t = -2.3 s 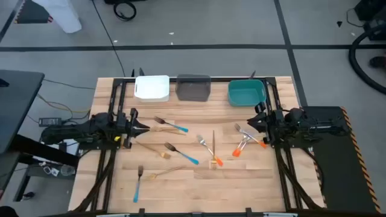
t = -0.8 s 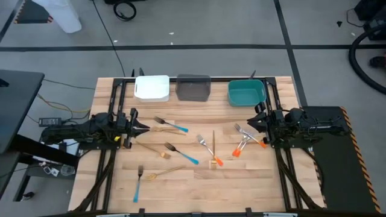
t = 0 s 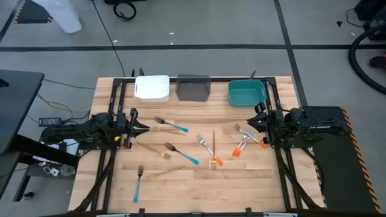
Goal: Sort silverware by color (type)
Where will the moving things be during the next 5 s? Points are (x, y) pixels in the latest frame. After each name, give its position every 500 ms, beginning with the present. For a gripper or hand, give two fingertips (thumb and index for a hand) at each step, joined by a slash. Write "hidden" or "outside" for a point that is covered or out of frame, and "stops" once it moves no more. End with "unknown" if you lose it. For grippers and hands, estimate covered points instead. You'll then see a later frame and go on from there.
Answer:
robot's left gripper: (150, 128)/(149, 130) (149, 127)/(149, 130) (146, 121)/(146, 124) (148, 112)/(148, 114) (154, 114)/(154, 114) (155, 112)/(156, 114) stops
robot's right gripper: (247, 122)/(247, 120) (247, 122)/(247, 120) (256, 115)/(255, 113) (247, 106)/(247, 105) (236, 107)/(237, 106) (226, 114)/(227, 113) (219, 124)/(219, 123) (225, 130)/(226, 127) (217, 141)/(217, 138) (216, 146)/(215, 143) (215, 149)/(214, 145)

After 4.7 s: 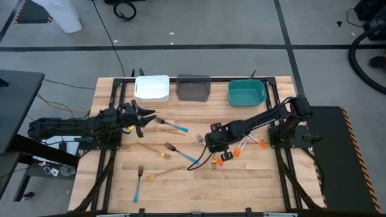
gold fork: (213, 150) (213, 150) (213, 150) (213, 150) (213, 150) (213, 150) (213, 150) (213, 150) (207, 144) (198, 129) (192, 108)
robot's left gripper: (155, 111)/(156, 116) (155, 112)/(157, 116) (155, 110)/(156, 114) (161, 119)/(162, 124) (162, 122)/(163, 127) (162, 122)/(163, 126) (162, 122)/(163, 126) (162, 122)/(163, 126) (162, 121)/(163, 126) (161, 120)/(162, 124) (159, 121)/(160, 126)
robot's right gripper: (217, 147)/(215, 144) (214, 149)/(213, 146) (210, 149)/(209, 146) (206, 145)/(205, 142) (210, 152)/(208, 149) (218, 152)/(214, 148) (218, 151)/(215, 150) (216, 150)/(216, 150) (213, 147)/(213, 146) (201, 132)/(201, 132) (191, 110)/(191, 110)

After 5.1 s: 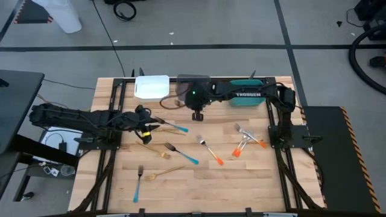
gold fork: (191, 104) (188, 86) (188, 80) (191, 78) (194, 82) (197, 86) (196, 88) (194, 90) stops
robot's left gripper: (159, 121)/(160, 126) (159, 122)/(160, 126) (160, 121)/(162, 125) (161, 113)/(163, 117) (160, 113)/(162, 117) (161, 114)/(162, 118) (161, 115)/(162, 119) (161, 115)/(162, 119) (161, 115)/(162, 119) (159, 117)/(160, 121) (157, 117)/(159, 122)
robot's right gripper: (188, 108)/(188, 107) (181, 88)/(181, 87) (184, 82)/(184, 81) (188, 79)/(188, 79) (194, 82)/(194, 82) (193, 87)/(193, 86) (194, 89)/(194, 88) (192, 87)/(194, 84) (188, 94)/(189, 91) (184, 105)/(185, 102) (191, 130)/(192, 126)

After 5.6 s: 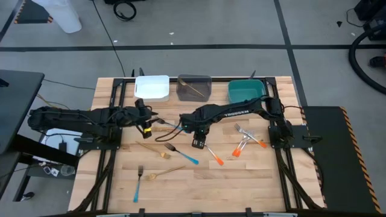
orange-handled fork: (210, 150) (210, 150) (210, 150) (210, 150) (210, 150) (213, 148) (217, 141) (221, 130) (225, 119) hidden hidden
robot's left gripper: (158, 114)/(159, 118) (157, 104)/(159, 108) stops
robot's right gripper: (199, 140)/(200, 136) (205, 144)/(207, 141) (205, 148)/(207, 143) (205, 149)/(208, 144) (207, 150)/(209, 147) (208, 150)/(209, 150) (215, 143)/(215, 143) (215, 126)/(215, 126) (218, 119)/(218, 119) (227, 108)/(227, 107) (233, 97)/(233, 97)

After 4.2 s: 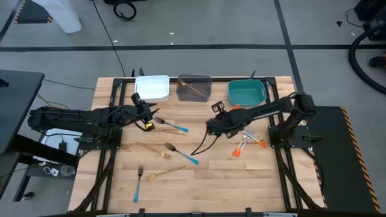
orange-handled fork: (227, 115) hidden hidden hidden hidden (249, 90) (246, 92) stops
human hand: outside outside outside (271, 216)/(273, 210) (272, 216)/(277, 206) (270, 216)/(272, 205) (268, 214)/(269, 201) outside outside outside outside
robot's right gripper: (221, 116)/(221, 116) (229, 102)/(229, 102) (235, 94)/(235, 94) (241, 88)/(241, 88) (244, 88)/(244, 88) (243, 93)/(242, 92) (242, 93)/(241, 91) (241, 93)/(239, 87) (242, 105)/(241, 100) (237, 116)/(240, 112) (244, 127)/(246, 124)

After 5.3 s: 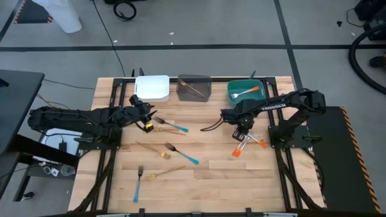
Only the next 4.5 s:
orange-handled fork: (251, 136) (251, 136) (251, 136) (248, 134) (244, 132) (241, 131) hidden hidden hidden hidden
robot's right gripper: (245, 133)/(246, 130) (245, 135)/(247, 133) (247, 137)/(249, 135) (245, 136)/(245, 136) (240, 134)/(240, 134) (237, 127)/(237, 127) (237, 121)/(237, 121) (240, 108)/(240, 108) (246, 99)/(246, 99) (247, 92)/(247, 92)

